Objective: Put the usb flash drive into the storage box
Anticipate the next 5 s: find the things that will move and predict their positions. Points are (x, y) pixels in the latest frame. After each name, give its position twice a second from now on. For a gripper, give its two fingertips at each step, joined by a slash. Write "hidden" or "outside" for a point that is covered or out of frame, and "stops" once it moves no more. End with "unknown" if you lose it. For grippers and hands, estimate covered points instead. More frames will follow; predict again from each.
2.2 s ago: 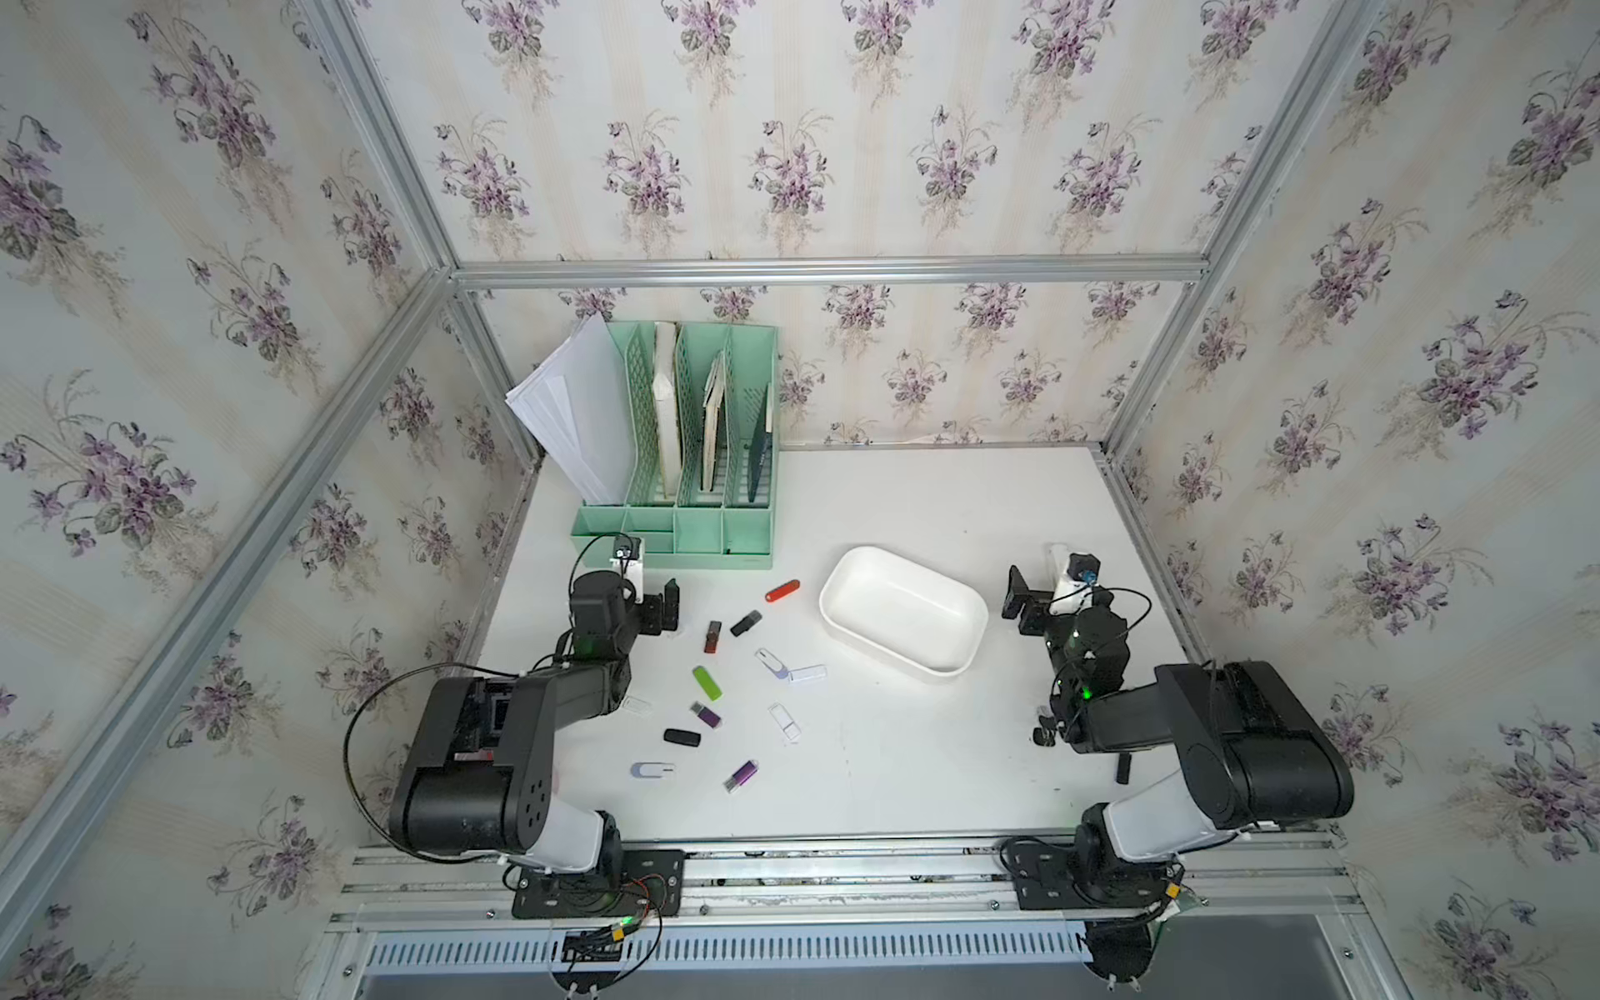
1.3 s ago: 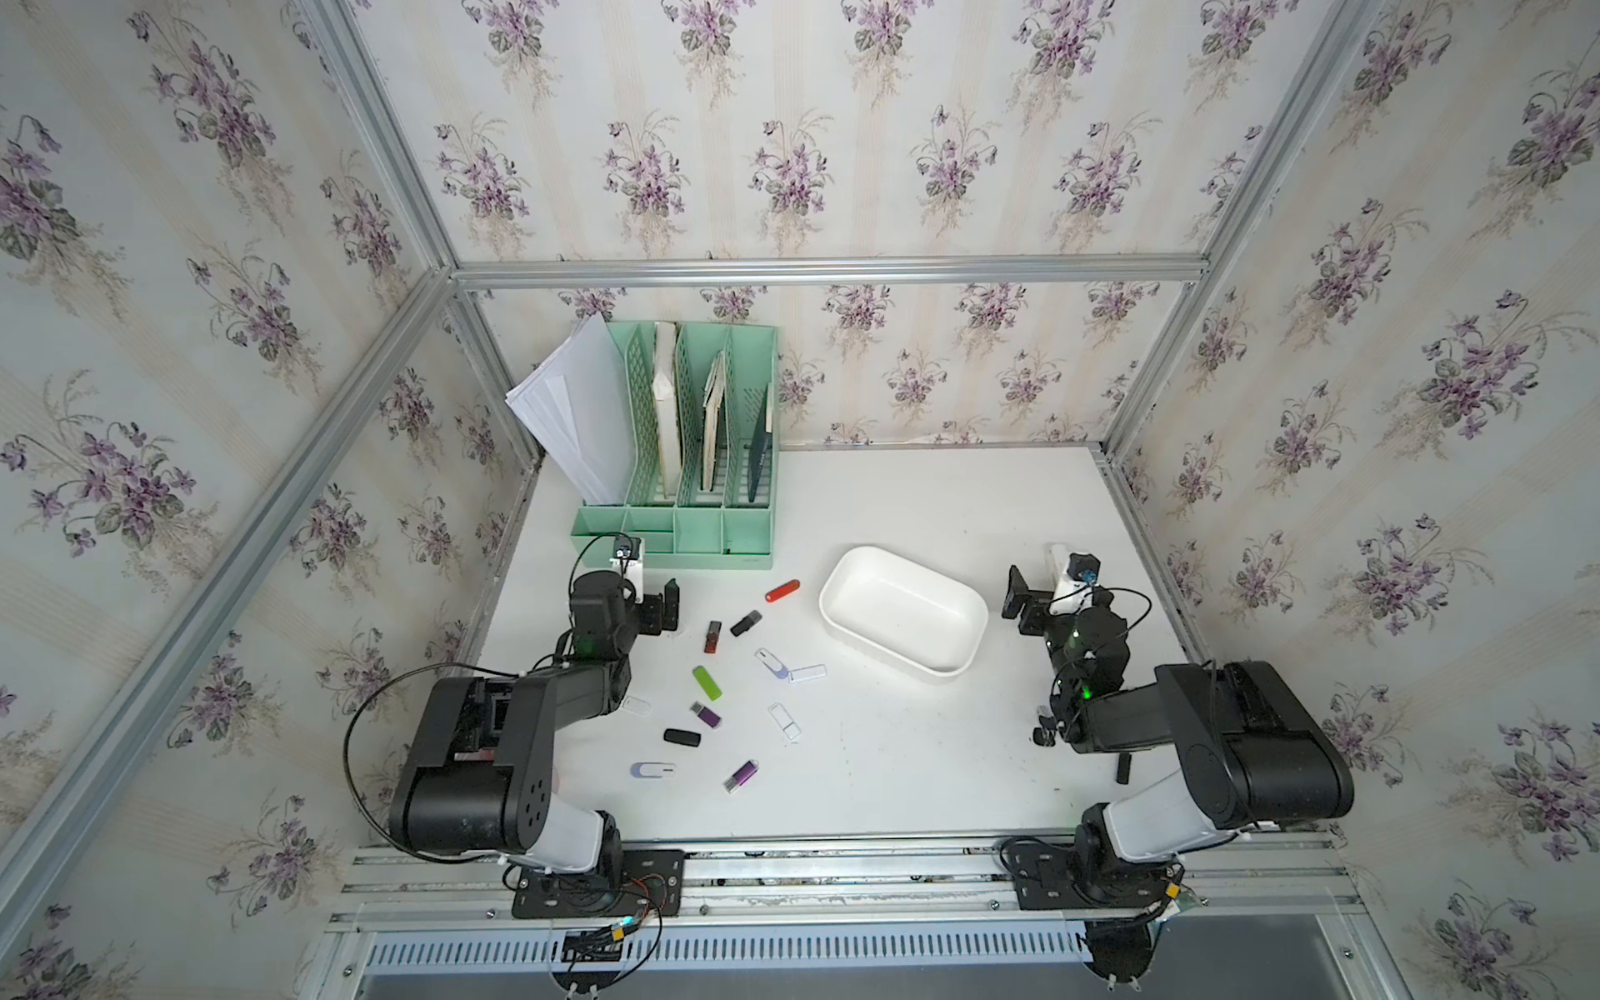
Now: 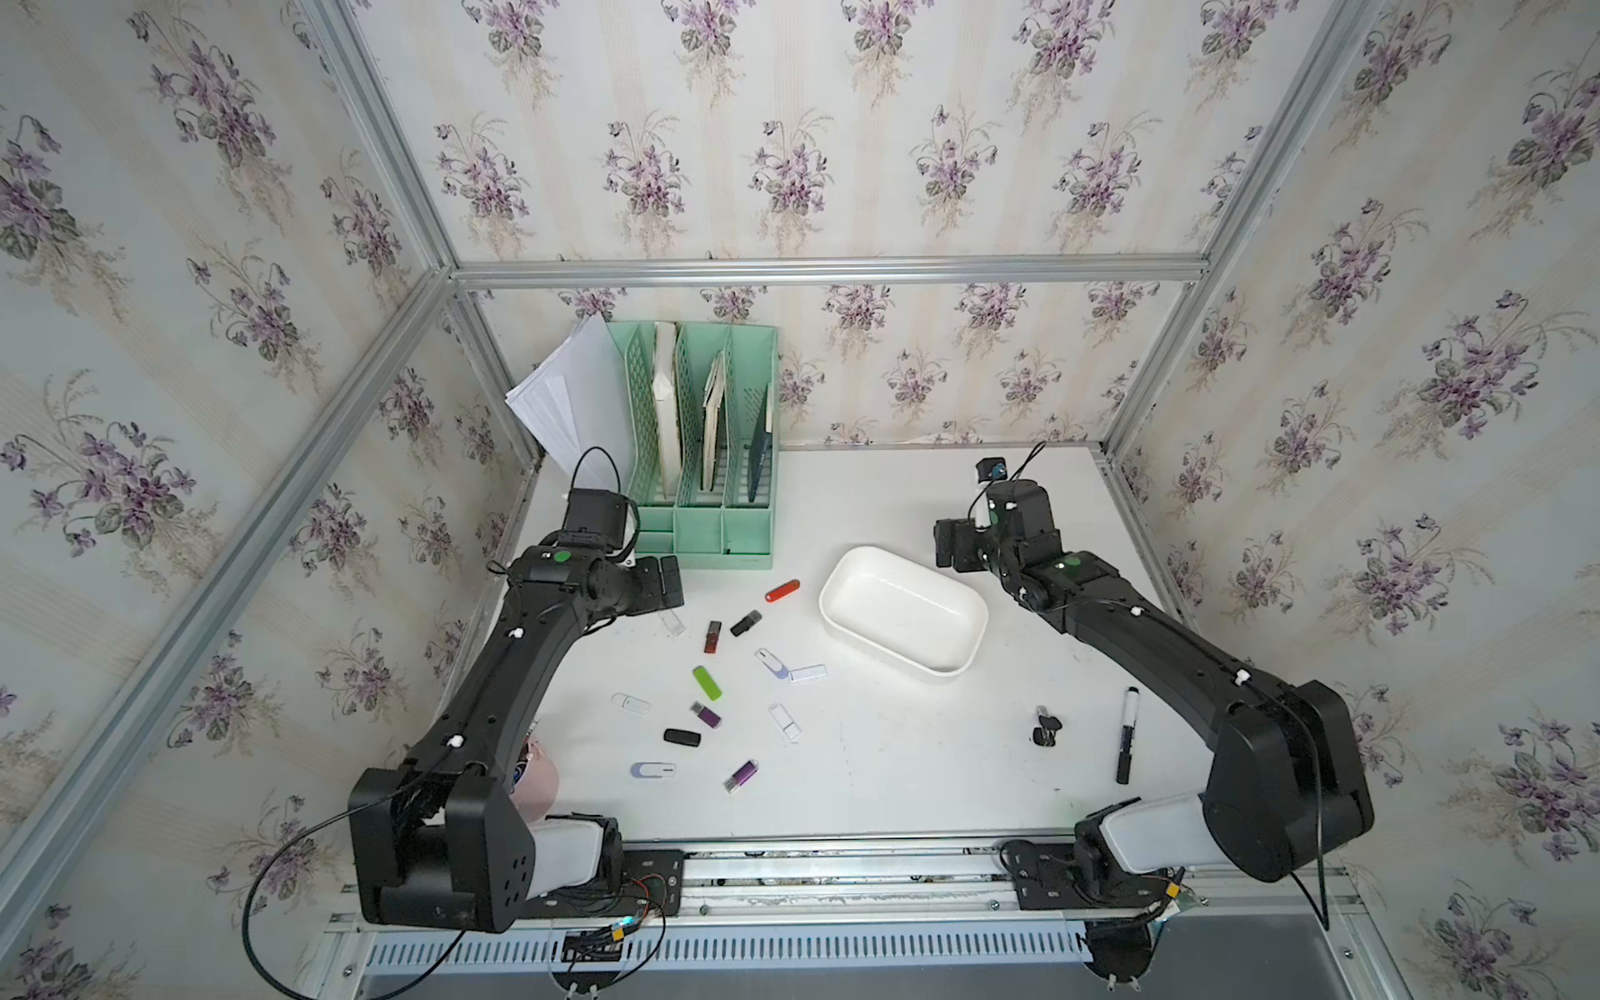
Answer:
robot's left gripper: (614, 602)/(677, 588) (627, 664)/(689, 642) (616, 694)/(679, 673) (612, 710)/(667, 690) (612, 705)/(656, 687) (617, 714)/(652, 696) (622, 712)/(650, 698) (632, 710)/(650, 700) stops
robot's right gripper: (935, 530)/(991, 525) (868, 553)/(917, 539) (821, 570)/(865, 551) (803, 585)/(841, 562) (783, 606)/(818, 580) (778, 612)/(811, 585) (772, 637)/(803, 606) (781, 661)/(806, 628) (786, 669)/(809, 636) (794, 677)/(812, 647) (799, 686)/(814, 658)

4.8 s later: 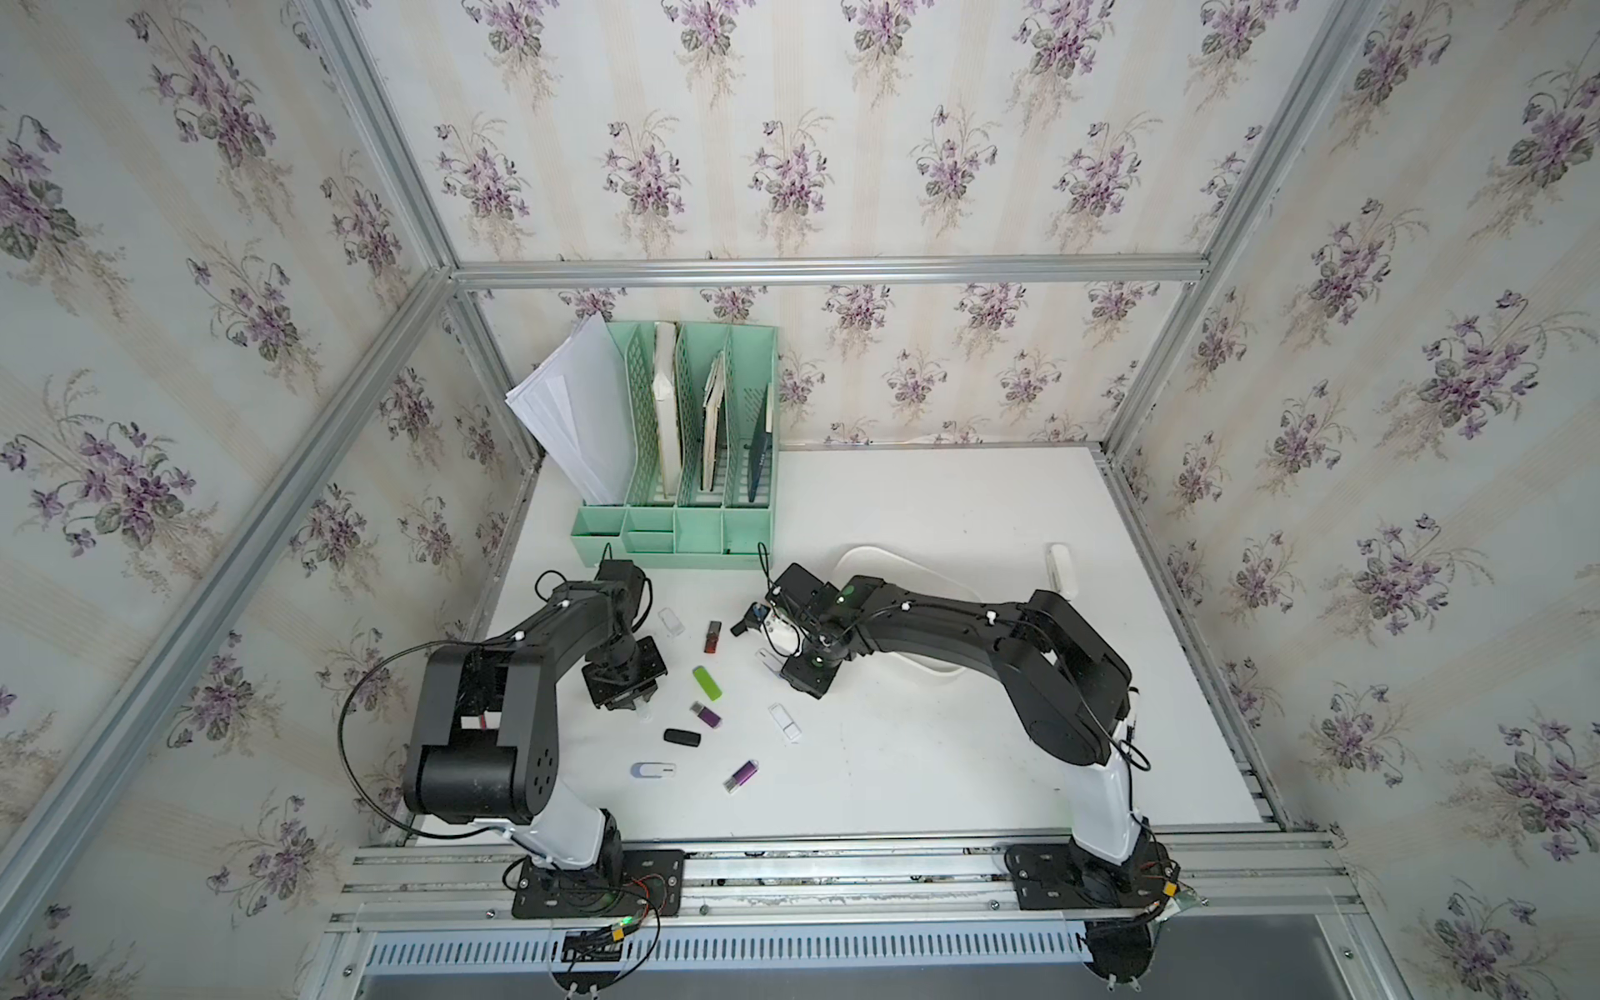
white and silver USB drive: (632, 700) (632, 700) (632, 700) (632, 690) (640, 652) (734, 594) (790, 579) (819, 576) (857, 590) (876, 603) (878, 609)
robot's left gripper: (636, 705)/(646, 700) (638, 704)/(648, 699) (639, 704)/(649, 699) (641, 696)/(651, 691) (650, 651)/(660, 647) (739, 583)/(749, 581) (802, 572)/(813, 572) (816, 576)/(827, 576) (868, 591)/(878, 591) (879, 606)/(889, 607) (878, 610)/(892, 612)
robot's right gripper: (796, 686)/(812, 657) (799, 685)/(811, 663) (802, 682)/(808, 671) (804, 672)/(811, 661) (837, 598)/(846, 589) (899, 611)/(909, 604) (905, 622)/(915, 616) (901, 593)/(925, 579) (967, 592)/(1002, 587) (997, 607)/(1037, 611) (996, 633)/(1035, 638)

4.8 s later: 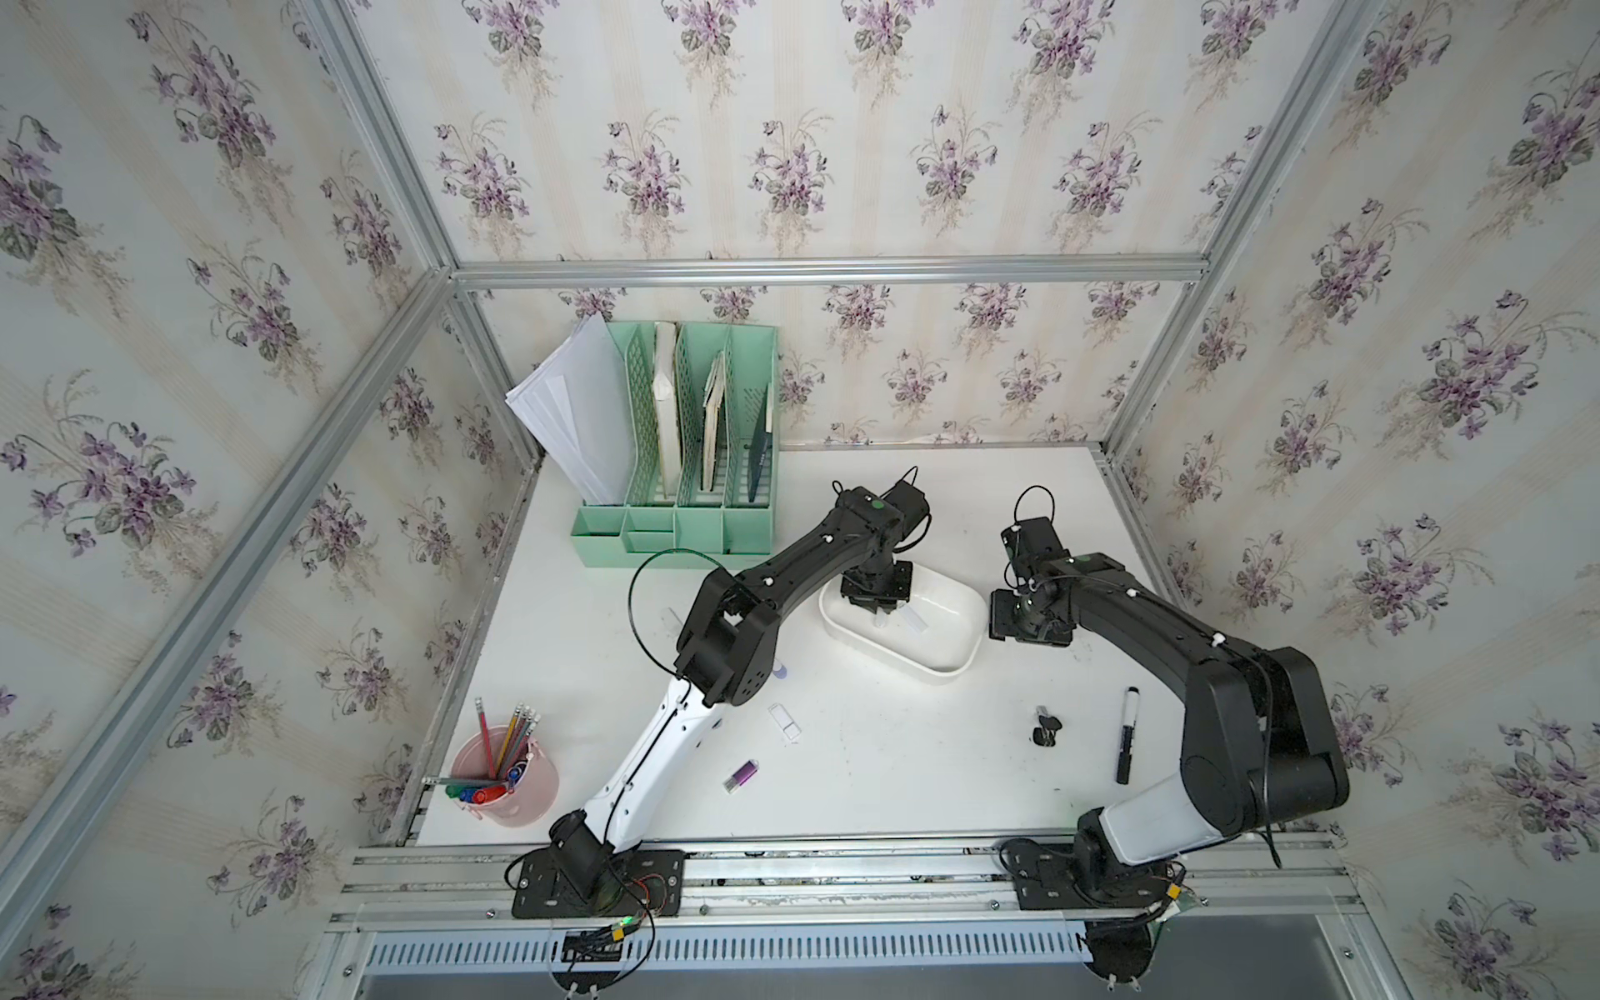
robot's left gripper: (881, 608)/(890, 609) (872, 608)/(899, 610) (763, 572)/(811, 571) (657, 632)/(706, 622) (653, 634)/(695, 620) (657, 627)/(691, 617) (662, 628)/(684, 622) stops
robot's right gripper: (997, 628)/(1037, 633) (990, 644)/(1029, 650) (969, 641)/(1008, 644) (911, 624)/(951, 617) (810, 692)/(839, 665) (784, 714)/(809, 683) (782, 723)/(806, 691) (783, 729)/(807, 698) (784, 732)/(803, 707) (781, 731)/(795, 713) (784, 725)/(792, 715)

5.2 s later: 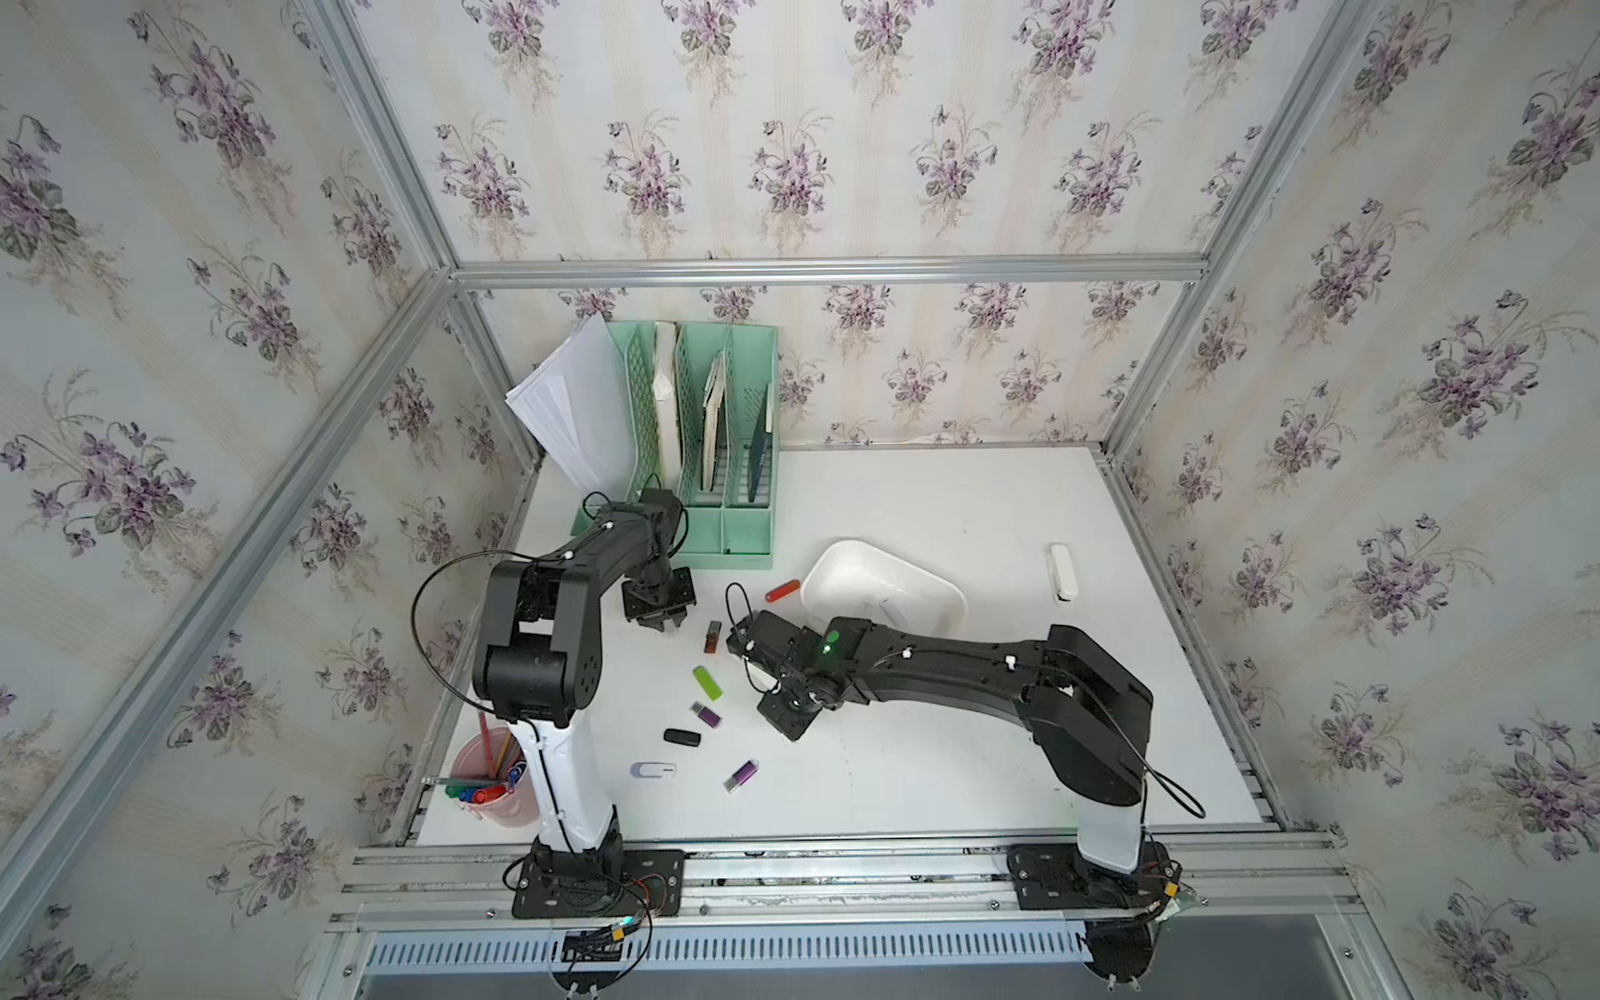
pale gray USB drive: (668, 620) (692, 592) (755, 554) (802, 551) (819, 562) (833, 574) (847, 587) (851, 596) (856, 603) stops
robot's left gripper: (665, 627)/(677, 624) (682, 597)/(694, 594) (760, 551)/(773, 550) (804, 553)/(817, 552) (819, 564)/(832, 564) (826, 582)/(839, 582) (845, 590)/(857, 591) (846, 599)/(859, 600) (852, 605)/(866, 608) (853, 607)/(882, 613) (762, 570)/(804, 572)
robot's right gripper: (779, 712)/(787, 701) (839, 613)/(849, 605) (893, 611)/(903, 604) (909, 622)/(919, 615) (913, 626)/(927, 617) (913, 591)/(938, 578) (969, 604)/(1004, 596) (982, 622)/(1020, 620) (976, 632)/(1013, 630) (973, 639)/(1011, 638) (954, 605)/(992, 602)

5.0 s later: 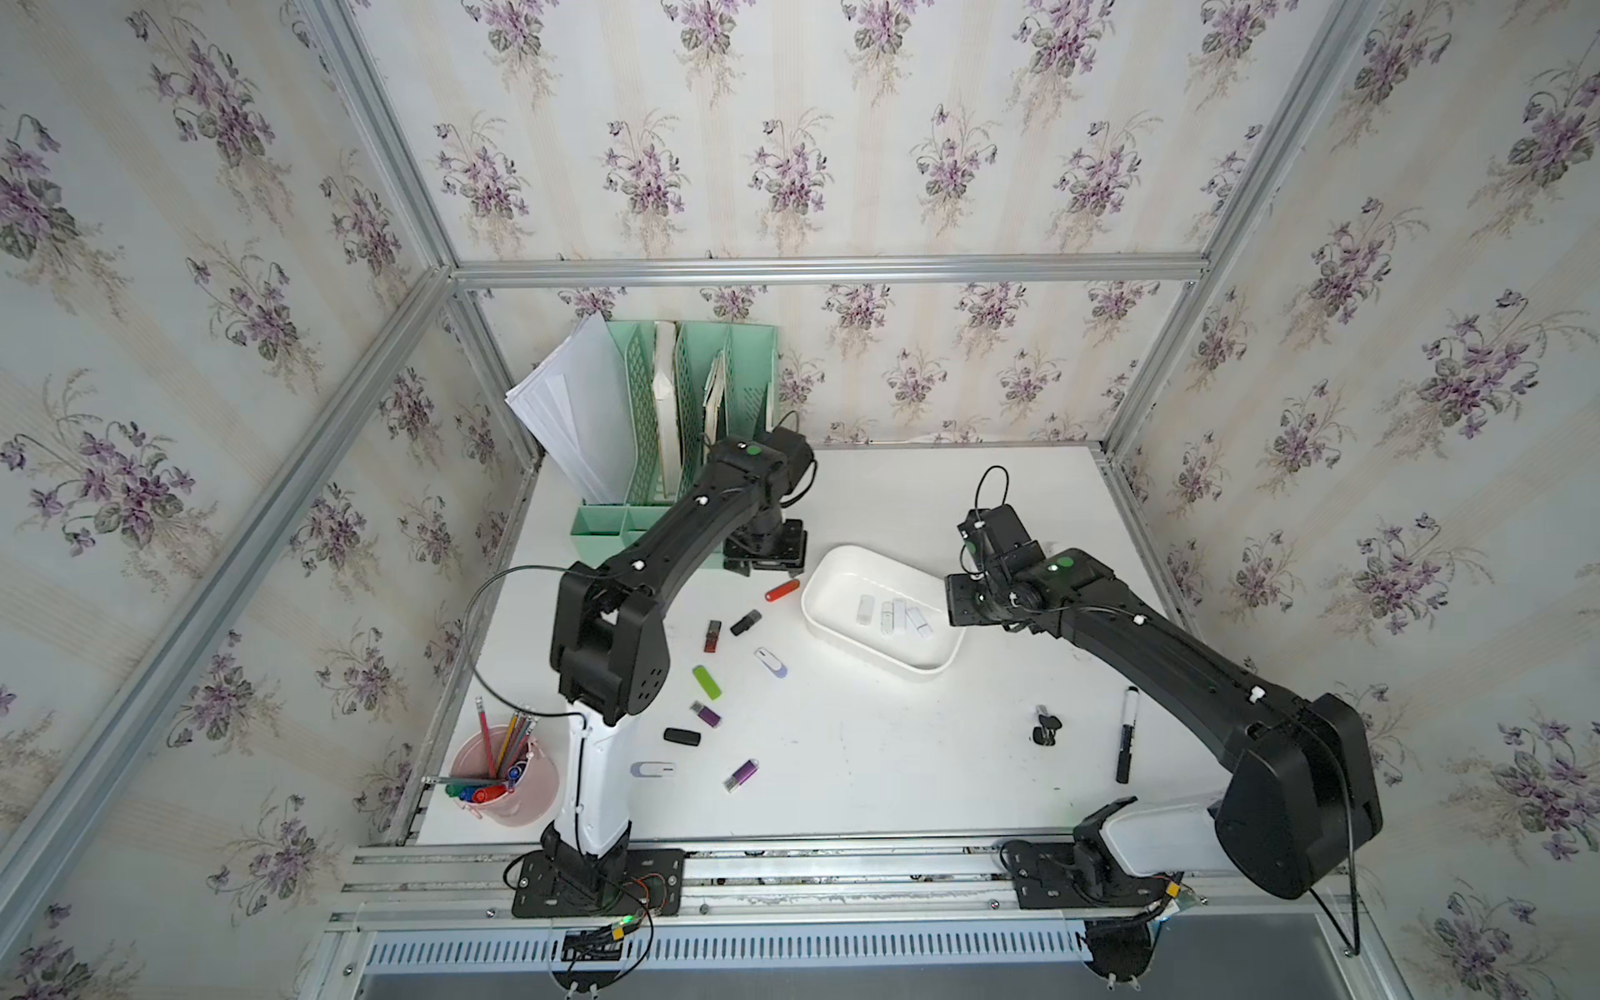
dark red USB drive: (712, 635) (712, 635) (711, 635) (710, 635) (695, 631) (667, 616) (657, 610) (657, 610) (657, 610) (657, 610) (701, 590)
robot's left gripper: (749, 574)/(792, 575) (694, 634)/(735, 632) (692, 640)/(726, 638) (702, 640)/(719, 640) (696, 636)/(708, 636) (658, 616)/(670, 614) (653, 612)/(664, 609) (653, 611)/(664, 609) (653, 611)/(665, 609) (653, 611)/(665, 608) (697, 583)/(709, 582)
robot's right gripper: (948, 603)/(986, 600) (851, 617)/(886, 602) (817, 632)/(849, 613) (798, 653)/(828, 631) (780, 678)/(806, 653) (759, 681)/(783, 656) (761, 674)/(782, 653) (765, 670)/(782, 653) (766, 669)/(776, 659) (765, 637)/(774, 629) (854, 588)/(865, 582)

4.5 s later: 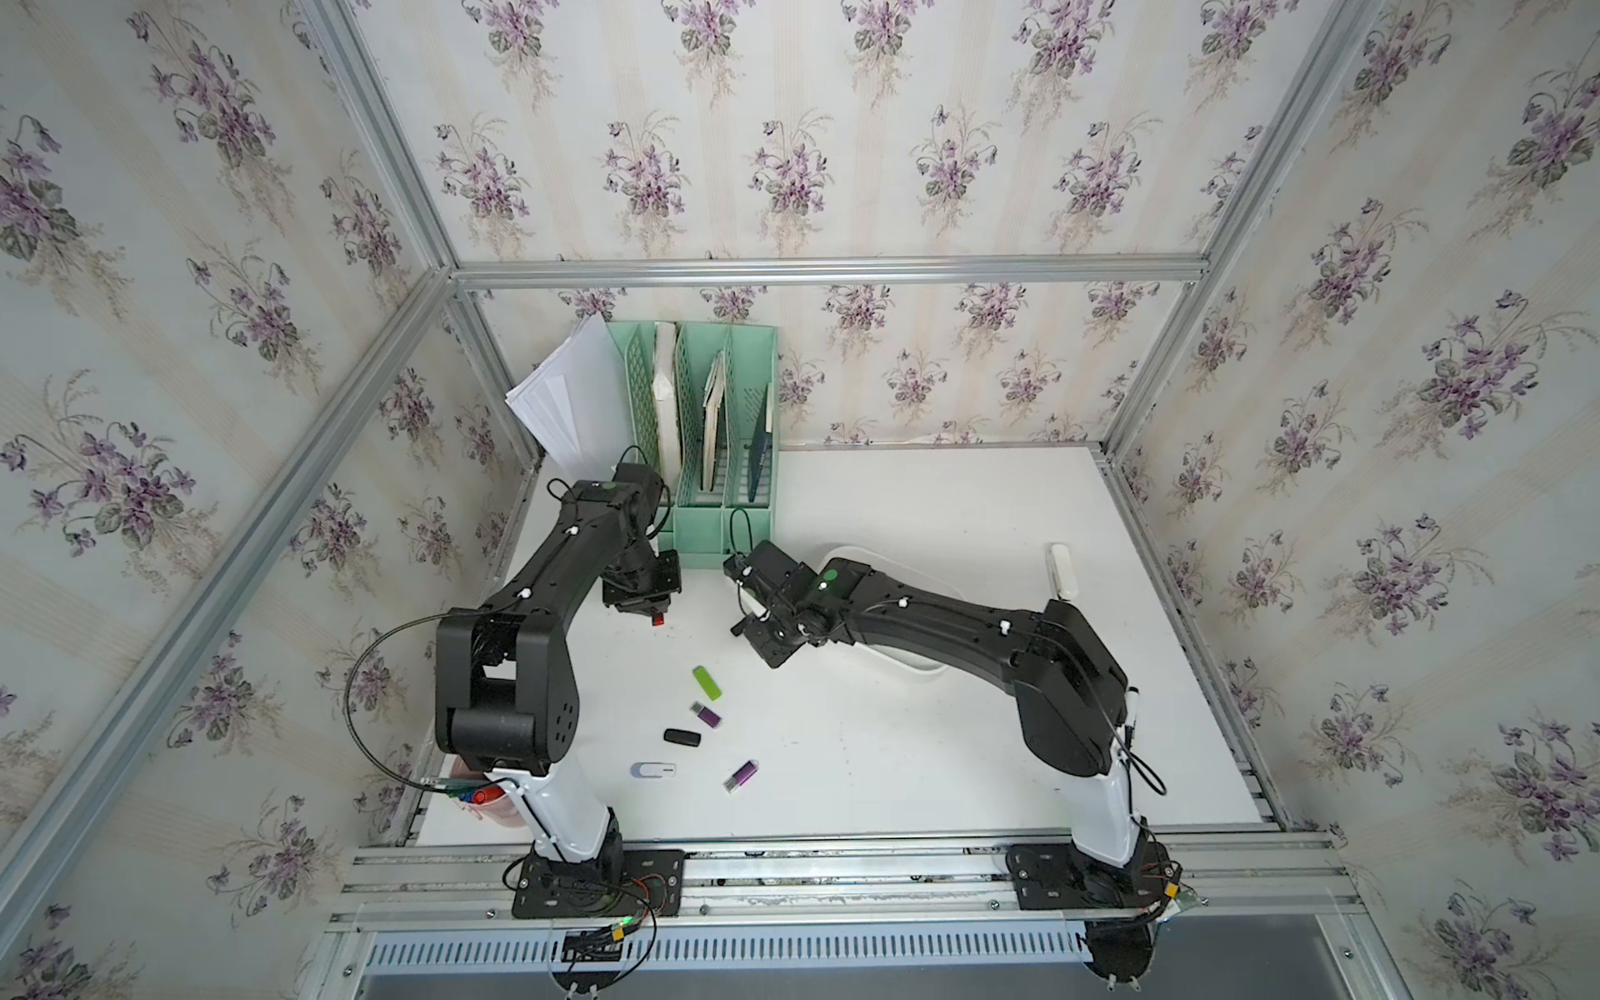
dark red USB drive: (657, 610) (701, 590) (726, 579) (725, 585) (733, 589) (767, 587) (817, 593) (843, 608) stops
robot's left gripper: (653, 611)/(665, 608) (697, 583)/(709, 582) (724, 578)/(737, 577) (722, 586)/(734, 585) (724, 589)/(736, 589) (756, 583)/(769, 583) (832, 587)/(845, 589) (842, 611)/(855, 613) (830, 606)/(844, 609) (825, 602)/(843, 607) (780, 587)/(800, 590)
robot's right gripper: (765, 637)/(774, 629) (854, 588)/(865, 582) (851, 602)/(862, 597) (843, 602)/(853, 598) (847, 601)/(857, 597) (850, 584)/(873, 576) (950, 591)/(979, 593) (966, 597)/(996, 602) (969, 599)/(999, 604) (970, 597)/(1001, 602) (972, 567)/(1003, 572)

